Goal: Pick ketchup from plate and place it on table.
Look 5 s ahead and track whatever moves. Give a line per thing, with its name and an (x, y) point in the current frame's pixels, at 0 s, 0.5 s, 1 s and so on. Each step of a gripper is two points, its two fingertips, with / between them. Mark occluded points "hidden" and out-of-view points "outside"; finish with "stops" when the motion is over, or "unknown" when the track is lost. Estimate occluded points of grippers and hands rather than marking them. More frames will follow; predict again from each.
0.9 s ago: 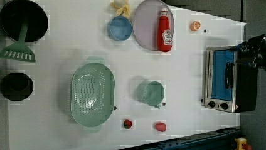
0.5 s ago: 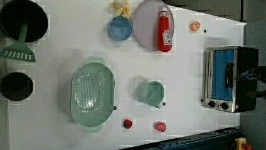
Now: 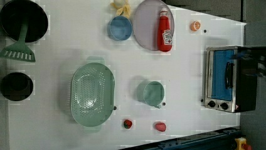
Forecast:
red ketchup bottle: (165, 32) (165, 32) (165, 32) (165, 32) (165, 31) (163, 28) (161, 26) (164, 30) (185, 29) (204, 42) (214, 54)
black robot gripper: (231, 57)/(242, 72) (185, 61)/(200, 68) (175, 50)/(189, 55) (165, 42)/(178, 46) (155, 43)/(167, 46) (155, 39)/(166, 41) (156, 36)/(166, 39) (160, 38)/(170, 41) (179, 37)/(191, 41) (197, 49)/(208, 53) (206, 61)/(218, 65)

